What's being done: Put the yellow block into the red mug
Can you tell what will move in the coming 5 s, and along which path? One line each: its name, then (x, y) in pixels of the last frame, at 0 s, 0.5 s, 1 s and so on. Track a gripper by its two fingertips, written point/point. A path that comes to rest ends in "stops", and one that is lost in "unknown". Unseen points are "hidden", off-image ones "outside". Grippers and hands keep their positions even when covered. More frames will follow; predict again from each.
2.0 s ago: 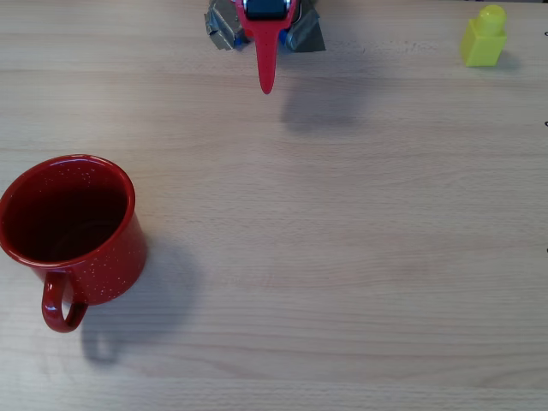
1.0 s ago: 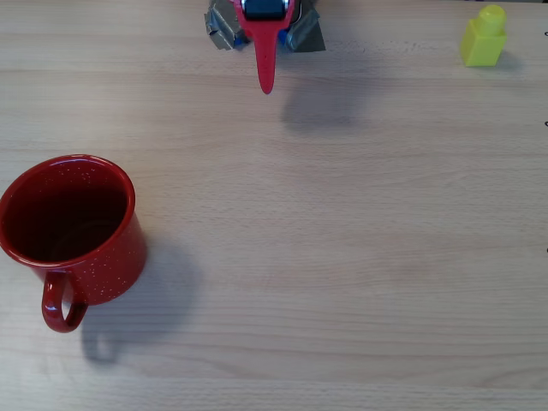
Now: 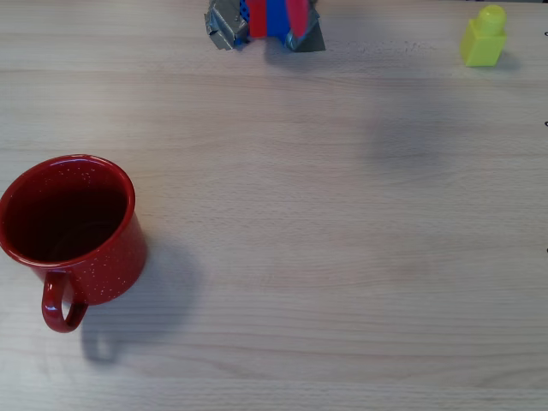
red and blue gripper: (299, 35)/(298, 36) outside outside outside outside outside (523, 41)/(513, 31) (514, 60)/(479, 26) (502, 61)/(480, 29) (492, 63)/(480, 32) (489, 63)/(475, 32)

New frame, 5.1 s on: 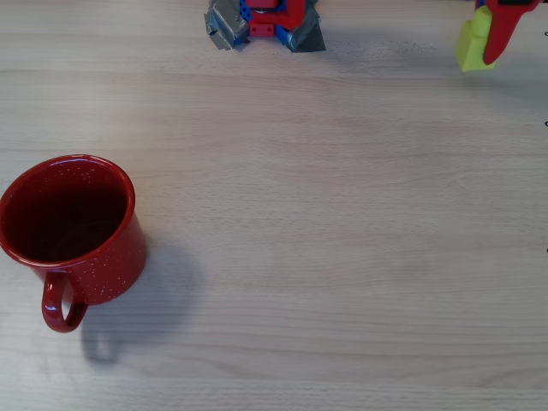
yellow block: (477, 42) (495, 29) (430, 32) (353, 33) (237, 38) (92, 49) (37, 61) (28, 107) (50, 156) (58, 173) (73, 229)
red and blue gripper: (488, 63)/(474, 32) (517, 47)/(478, 12) (451, 53)/(423, 19) (369, 59)/(351, 25) (243, 66)/(244, 30) (84, 78)/(123, 42) (21, 89)/(71, 57) (12, 135)/(59, 100) (40, 187)/(79, 148) (50, 204)/(85, 166) (41, 215)/(81, 177)

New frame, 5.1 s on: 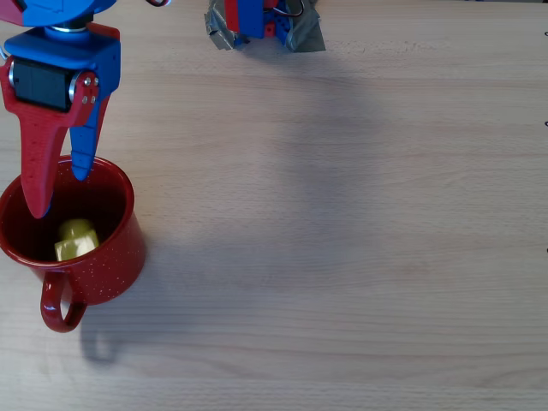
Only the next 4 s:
red and blue gripper: (39, 217)/(81, 179) (68, 189)/(81, 179) (82, 171)/(91, 169) (195, 84)/(201, 87) (225, 86)/(228, 88) (254, 88)/(255, 89) (266, 97)/(266, 97) (265, 102)/(265, 102) (261, 101)/(262, 101)

